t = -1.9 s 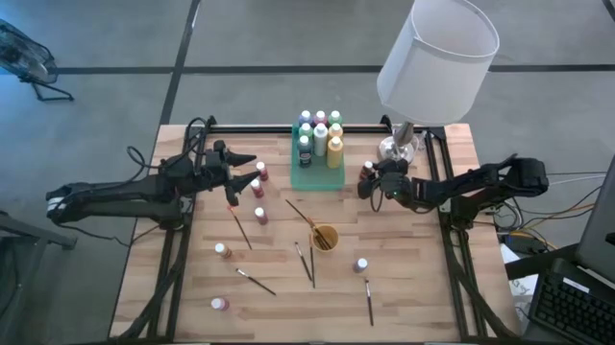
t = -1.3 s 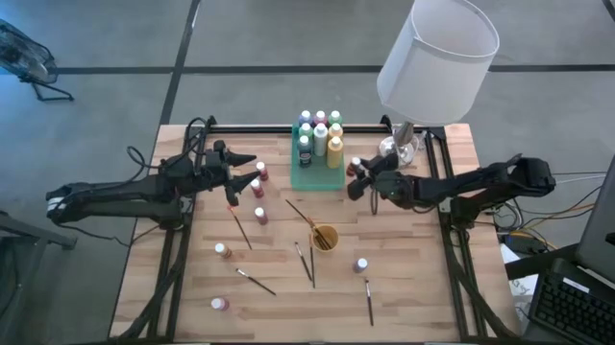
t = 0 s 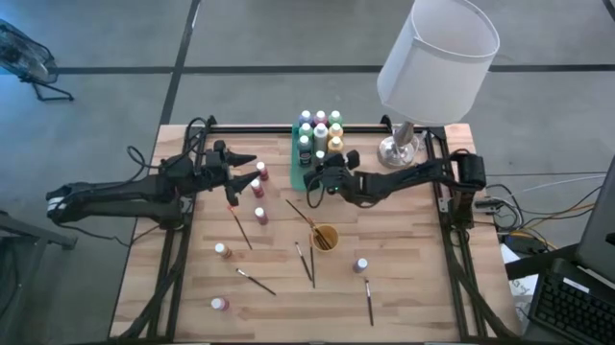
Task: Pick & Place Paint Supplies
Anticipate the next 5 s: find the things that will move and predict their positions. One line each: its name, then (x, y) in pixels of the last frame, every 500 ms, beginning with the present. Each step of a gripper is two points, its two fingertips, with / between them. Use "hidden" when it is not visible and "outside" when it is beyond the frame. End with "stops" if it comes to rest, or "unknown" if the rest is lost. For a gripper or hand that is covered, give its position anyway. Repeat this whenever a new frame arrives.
robot's right gripper: (317, 156)/(322, 153) (320, 156)/(325, 154) (315, 161)/(320, 159) (315, 162)/(321, 159) (313, 161)/(324, 157) (312, 161)/(325, 152) (325, 172)/(335, 163) (326, 170)/(335, 161) (316, 212)/(317, 201) (342, 218)/(344, 211) (378, 267)/(378, 263)

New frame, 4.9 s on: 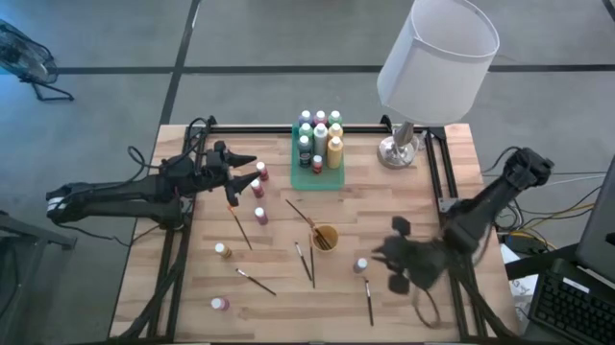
small purple paint bottle: (360, 265) (360, 265) (360, 265) (360, 265) (360, 265) (360, 264) (360, 261) (361, 259) (358, 239) (353, 207) (342, 186)
robot's right gripper: (372, 257)/(372, 253) (386, 285)/(387, 281) (375, 282)/(379, 271) (368, 272)/(376, 258) (364, 273)/(371, 258) (357, 269)/(364, 254) (356, 261)/(362, 250) (357, 258)/(361, 252) (356, 246)/(360, 240) (355, 203)/(360, 198) (332, 182)/(336, 176)

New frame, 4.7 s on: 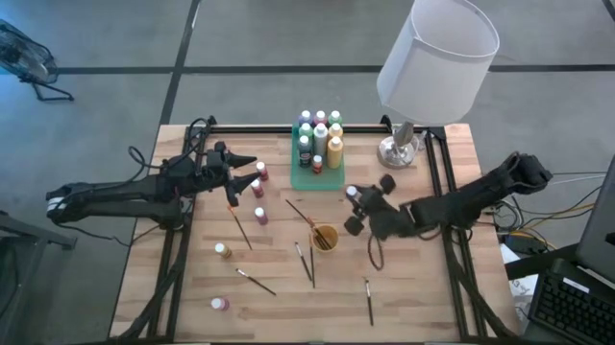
small purple paint bottle: (351, 195) (336, 181) (327, 172) stops
robot's right gripper: (346, 193)/(351, 187) (331, 175)/(335, 169) (322, 169)/(327, 164) (324, 168)/(328, 163) (328, 167)/(332, 163) (326, 164)/(330, 161) (325, 165)/(329, 161) (325, 165)/(330, 161) (324, 165)/(330, 161) stops

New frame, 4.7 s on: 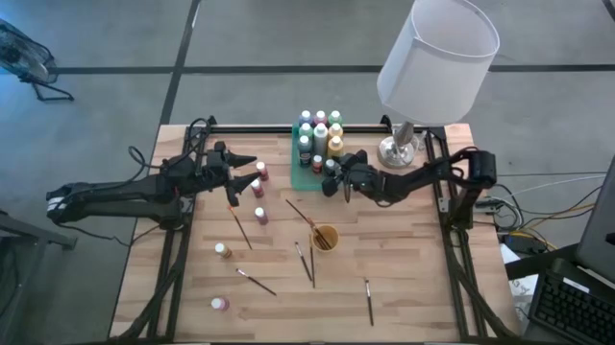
robot's right gripper: (322, 164)/(331, 157) (321, 175)/(327, 165) (341, 217)/(344, 209) (363, 256)/(365, 251) (365, 277)/(370, 272) (363, 279)/(374, 275) (363, 281)/(372, 277) (363, 282)/(372, 279) (364, 281)/(370, 279) stops

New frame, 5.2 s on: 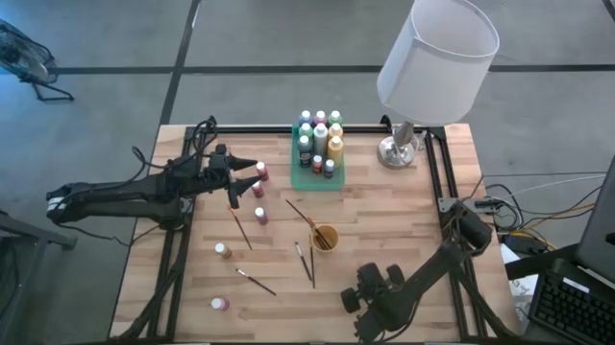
black paintbrush: (367, 300) hidden hidden hidden hidden hidden (322, 233) (321, 234) stops
robot's right gripper: (362, 277)/(362, 277) (348, 256)/(348, 256) (337, 224)/(337, 224) (322, 211)/(322, 211) (288, 214)/(288, 214) (305, 214)/(305, 214) (316, 216)/(316, 216) (314, 222)/(314, 222) (314, 229)/(314, 229) (315, 230)/(315, 230) (314, 234)/(318, 225)

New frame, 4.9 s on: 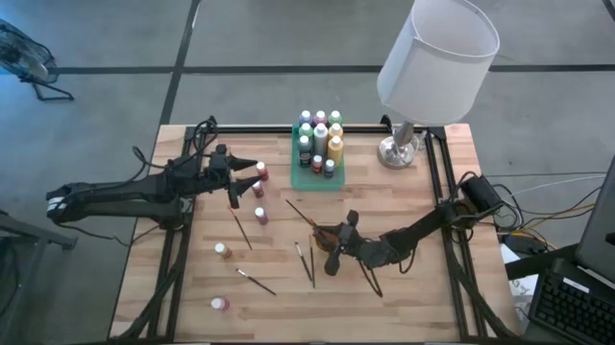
robot's left gripper: (256, 160)/(260, 174) (256, 161)/(260, 175) (258, 164)/(262, 177) (257, 165)/(262, 179) (257, 165)/(262, 179) (257, 165)/(262, 179) (258, 165)/(262, 179) (263, 175)/(265, 190) (280, 213)/(276, 230) (295, 228)/(292, 244) (310, 233)/(309, 249)
robot's right gripper: (313, 234)/(317, 227) (337, 230)/(343, 218) (345, 269)/(348, 260) (330, 281)/(334, 275) (327, 278)/(330, 274) (325, 275)/(333, 265) (322, 267)/(332, 257) (334, 270)/(342, 260) (361, 242)/(367, 235) (377, 222)/(381, 218) (381, 218)/(383, 216)

